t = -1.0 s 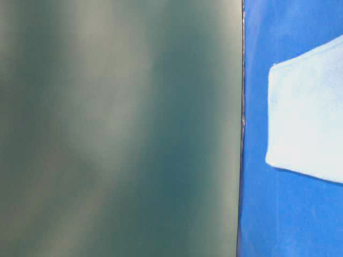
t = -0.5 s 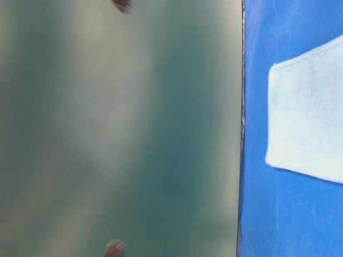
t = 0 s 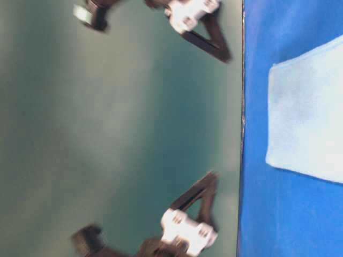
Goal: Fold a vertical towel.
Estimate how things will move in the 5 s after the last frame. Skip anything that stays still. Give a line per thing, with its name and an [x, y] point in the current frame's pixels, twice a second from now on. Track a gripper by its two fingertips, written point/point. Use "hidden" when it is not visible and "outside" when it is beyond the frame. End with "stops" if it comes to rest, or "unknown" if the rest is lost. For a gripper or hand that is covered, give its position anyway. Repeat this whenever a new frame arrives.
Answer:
light blue towel: [310, 112] [310, 113] [309, 114] [301, 113] [293, 113] [287, 112] [286, 112] [311, 109] [320, 108] [320, 104] [320, 105]
left gripper: [211, 172]/[217, 176] [241, 160]/[246, 163] [270, 147]/[276, 151] [251, 149]/[256, 152] [231, 151]/[236, 154] [221, 154]/[226, 158] [226, 160]/[232, 164] [291, 170]/[298, 174] [328, 166]/[337, 171] [328, 170]/[342, 183] [269, 199]/[294, 222]
right gripper: [226, 62]/[230, 58] [250, 72]/[254, 68] [273, 81]/[277, 77] [254, 82]/[258, 78] [233, 82]/[237, 79] [222, 78]/[226, 75] [226, 67]/[230, 63] [277, 52]/[282, 47] [308, 51]/[314, 46] [311, 42]/[334, 34] [288, 26]/[309, 11]

